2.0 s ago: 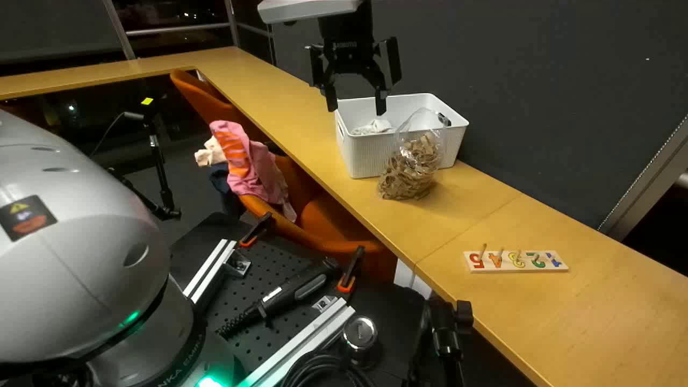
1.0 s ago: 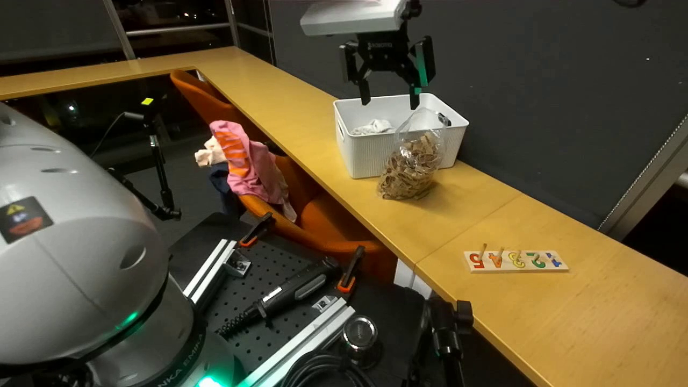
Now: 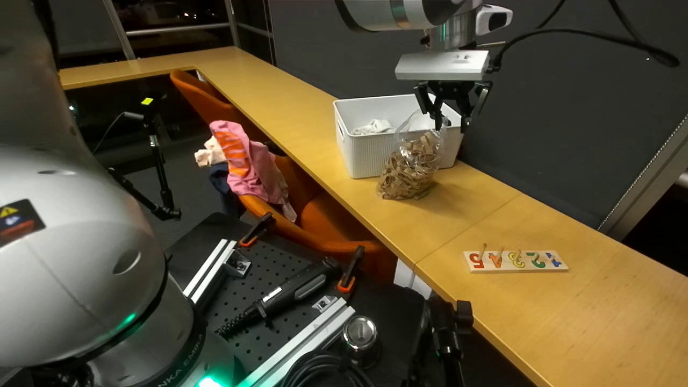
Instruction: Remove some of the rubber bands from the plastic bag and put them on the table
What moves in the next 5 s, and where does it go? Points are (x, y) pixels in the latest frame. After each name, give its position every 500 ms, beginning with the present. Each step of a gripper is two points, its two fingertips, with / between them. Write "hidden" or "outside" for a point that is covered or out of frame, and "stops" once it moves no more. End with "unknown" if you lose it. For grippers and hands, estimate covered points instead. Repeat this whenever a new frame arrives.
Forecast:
tan rubber band: hidden hidden hidden hidden hidden hidden hidden hidden (430, 118) (430, 130) (444, 214)
bunch of tan rubber bands: hidden hidden hidden hidden hidden hidden hidden (427, 143) (430, 112) (435, 101) (458, 125)
gripper: (464, 130)/(440, 128) (438, 128)/(437, 128) (427, 129)/(427, 129) (424, 143)/(423, 143) (433, 151)/(413, 152) (437, 159)/(407, 160) (430, 160)/(419, 160) (429, 152)/(426, 152) (432, 116)/(430, 116) (436, 91)/(433, 91) (469, 119)/(465, 118)

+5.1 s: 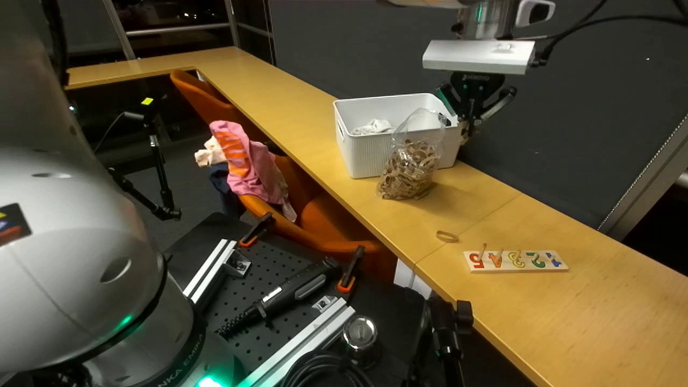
bunch of tan rubber bands: (464, 131) (465, 175) (464, 181) (465, 208) (471, 237) stops
gripper: (470, 134)/(467, 133) (470, 178)/(467, 177) (469, 183)/(467, 183) (473, 184)/(454, 179) (490, 176)/(450, 165) (488, 123)/(450, 117) (446, 103)/(433, 101) (449, 106)/(427, 103) (453, 112)/(422, 108) (445, 119)/(424, 116) (421, 110)/(420, 110)

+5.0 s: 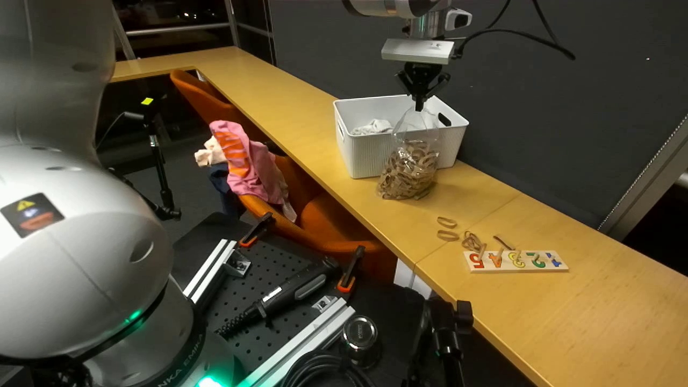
gripper: (421, 110)/(420, 110) (417, 110)/(416, 110) (410, 124)/(410, 124) (424, 140)/(424, 140) (430, 159)/(429, 159) (417, 165)/(416, 165) (415, 157)/(415, 156) (425, 159)/(412, 155) (436, 170)/(415, 163) (429, 169)/(409, 162) (420, 171)/(407, 166)

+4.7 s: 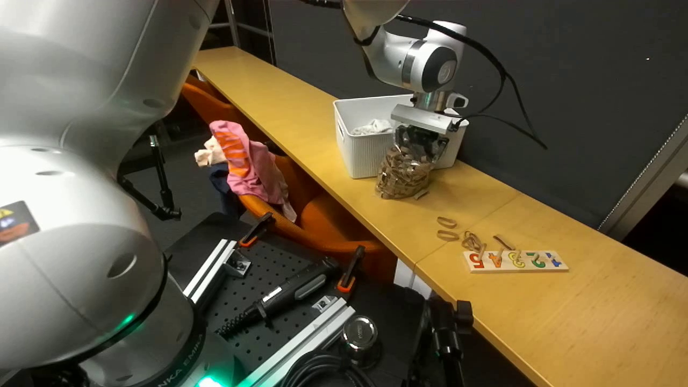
bunch of tan rubber bands: hidden hidden hidden hidden hidden hidden hidden hidden hidden (419, 158) (433, 130)
gripper: (424, 170)/(405, 163) (417, 171)/(411, 169) (419, 165)/(416, 164) (423, 156)/(421, 155) (427, 156)/(424, 155) (434, 155)/(418, 149) (439, 154)/(414, 145) (435, 156)/(415, 149) (421, 161)/(415, 159) (421, 159)/(420, 158) (439, 132)/(438, 131)

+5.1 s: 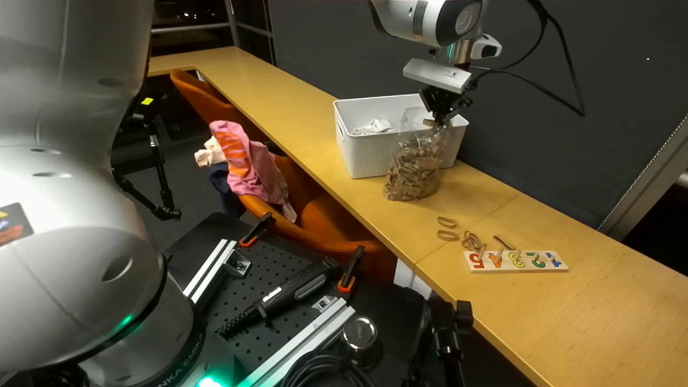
bunch of tan rubber bands: (435, 126) (436, 117) (452, 122) (475, 147) (455, 192) (456, 203) (463, 211) stops
gripper: (440, 129)/(438, 128) (438, 118)/(437, 118) (461, 115)/(460, 114) (479, 151)/(477, 150) (457, 197)/(455, 195) (458, 204)/(455, 201) (464, 203)/(453, 186) (468, 174)/(454, 154) (468, 130)/(461, 124) (461, 117)/(460, 116) (441, 122)/(441, 122)

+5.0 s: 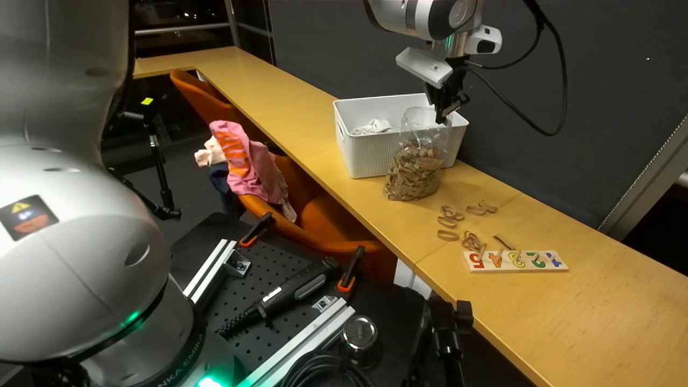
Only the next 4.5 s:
clear plastic bag of rubber bands: (417, 157) (417, 157) (417, 158) (415, 160) (417, 162) (419, 165) (417, 161) (422, 160) (434, 173) (432, 174)
bunch of tan rubber bands: hidden hidden hidden hidden hidden hidden (424, 159) (426, 137) (434, 120) (439, 120)
gripper: (441, 122)/(441, 122) (428, 133)/(428, 133) (424, 147)/(419, 143) (425, 158)/(407, 147) (431, 166)/(408, 152) (429, 172)/(416, 164) (424, 163)/(422, 161) (428, 140)/(425, 139) (439, 121)/(437, 119) (447, 122)/(444, 120)

